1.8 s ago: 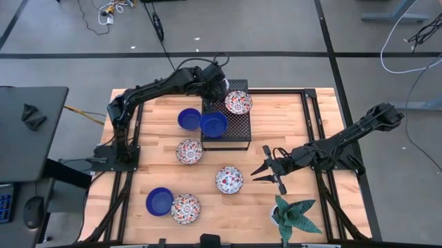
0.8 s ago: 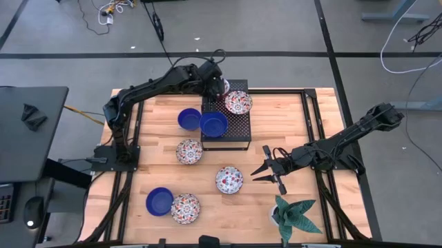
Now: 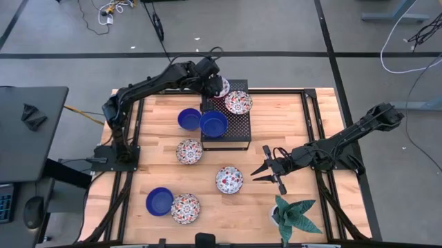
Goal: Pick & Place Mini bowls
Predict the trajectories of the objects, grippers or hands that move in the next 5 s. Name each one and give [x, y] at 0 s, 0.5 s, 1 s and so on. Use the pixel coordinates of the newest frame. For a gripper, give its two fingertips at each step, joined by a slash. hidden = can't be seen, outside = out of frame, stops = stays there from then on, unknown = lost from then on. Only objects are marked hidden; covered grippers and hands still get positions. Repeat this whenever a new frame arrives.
blue bowl: [160, 201] [160, 201] [160, 201] [160, 201] [160, 201] [160, 201] [160, 201] [160, 200] [172, 178] [184, 156] [204, 134]
robot's left gripper: [215, 94]/[215, 95] [202, 97]/[202, 97] [194, 150]/[194, 150] [192, 184]/[192, 184] [187, 188]/[187, 188] [183, 203]/[182, 205] [161, 212]/[159, 219] [158, 214]/[158, 218] [149, 209]/[149, 209] [181, 174]/[181, 174] [212, 136]/[212, 136]
robot's right gripper: [252, 180]/[251, 175] [252, 180]/[251, 176] [252, 178]/[251, 174] [244, 177]/[243, 173] [226, 189]/[225, 182] [226, 192]/[225, 182] [223, 190]/[222, 181] [223, 188]/[222, 179] [230, 190]/[229, 181] [247, 191]/[246, 182] [250, 189]/[251, 180]

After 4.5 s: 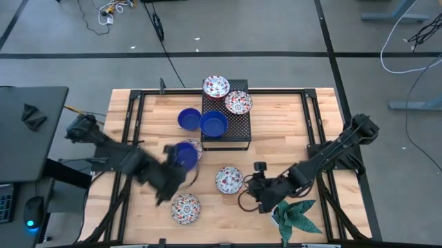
blue bowl: [184, 156] [204, 134] [215, 122] stops
robot's left gripper: [181, 174]/[181, 174] [212, 136]/[212, 136] [215, 132]/[215, 133] [212, 133]/[212, 133] [213, 130]/[213, 135] [216, 131]/[216, 135] [213, 130]/[213, 133] [184, 156]/[184, 157] [185, 216]/[185, 216] [185, 222]/[182, 228] [181, 218]/[177, 225]
robot's right gripper: [247, 191]/[246, 182] [250, 189]/[251, 180] [249, 190]/[250, 180] [249, 190]/[250, 181] [249, 190]/[250, 181] [248, 189]/[249, 180] [247, 187]/[248, 178] [241, 190]/[242, 181] [234, 185]/[235, 176] [231, 183]/[231, 174] [231, 183]/[232, 174]

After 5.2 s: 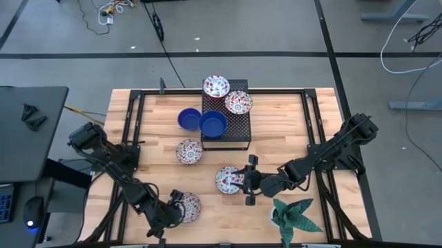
mandala-patterned bowl: [186, 207] [191, 205] [202, 186] [209, 180] [215, 175] [234, 172] [251, 130] [241, 111] [236, 99] stops
robot's left gripper: [182, 217]/[179, 222] [186, 218]/[186, 218] [198, 200]/[198, 200] [210, 190]/[210, 190] [211, 189]/[211, 190] [214, 180]/[212, 189] [203, 174]/[203, 183] [208, 175]/[209, 184] stops
robot's right gripper: [231, 183]/[232, 173] [228, 185]/[229, 176] [224, 193]/[222, 184] [224, 191]/[220, 180] [225, 186]/[224, 184] [240, 183]/[240, 183] [252, 146]/[252, 146] [237, 112]/[237, 111] [236, 110]/[236, 110] [237, 113]/[237, 112] [236, 111]/[236, 108]

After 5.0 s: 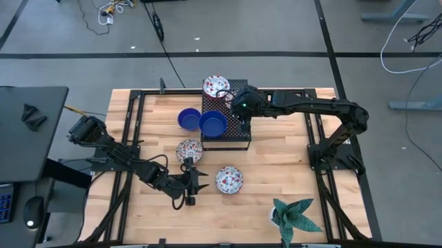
white floral bowl with red outside: [229, 180] [229, 180] [229, 180] [229, 180] [229, 180] [229, 180] [231, 180] [227, 163] [219, 103] [216, 76] [216, 80]
robot's left gripper: [208, 175]/[209, 184] [208, 175]/[209, 184] [208, 176]/[209, 185] [189, 180]/[189, 190] [188, 175]/[189, 185] [191, 170]/[192, 179] [191, 170]/[193, 179] stops
robot's right gripper: [236, 111]/[236, 108] [236, 113]/[237, 112] [230, 121]/[230, 120] [225, 180]/[224, 180] [235, 191]/[235, 188] [234, 197]/[232, 191] [233, 193]/[233, 192] [232, 188]/[232, 187] [218, 104]/[218, 104] [212, 88]/[212, 88] [212, 90]/[212, 90]

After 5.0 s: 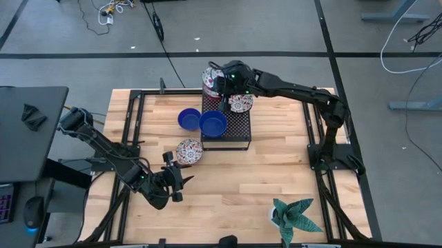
robot's left gripper: [192, 167]/[194, 176] [192, 167]/[194, 176] [192, 167]/[194, 176] [192, 167]/[194, 176] [192, 168]/[194, 177] [192, 168]/[194, 177] [192, 168]/[194, 177] [187, 169]/[189, 178] [174, 149]/[178, 157] [183, 135]/[184, 142] [185, 126]/[184, 132]
robot's right gripper: [212, 90]/[212, 90] [214, 94]/[214, 93] [214, 95]/[214, 94] [214, 96]/[214, 96] [213, 97]/[214, 95] [214, 95]/[214, 93] [215, 95]/[215, 95] [207, 121]/[207, 121] [222, 181]/[222, 181] [238, 190]/[238, 189] [236, 189]/[236, 188]

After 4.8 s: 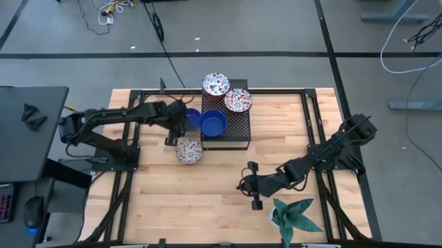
blue bowl: [190, 119] [190, 119] [181, 120] [181, 111] [203, 119] [213, 125] stops
robot's left gripper: [185, 127]/[183, 134] [186, 128]/[185, 132] [182, 131]/[182, 131] [171, 119]/[171, 119] [203, 140]/[203, 140] [205, 136]/[204, 136] [206, 134]/[206, 135] [207, 134]/[206, 135] [210, 131]/[208, 135] [214, 136]/[214, 136] [208, 136]/[208, 137]

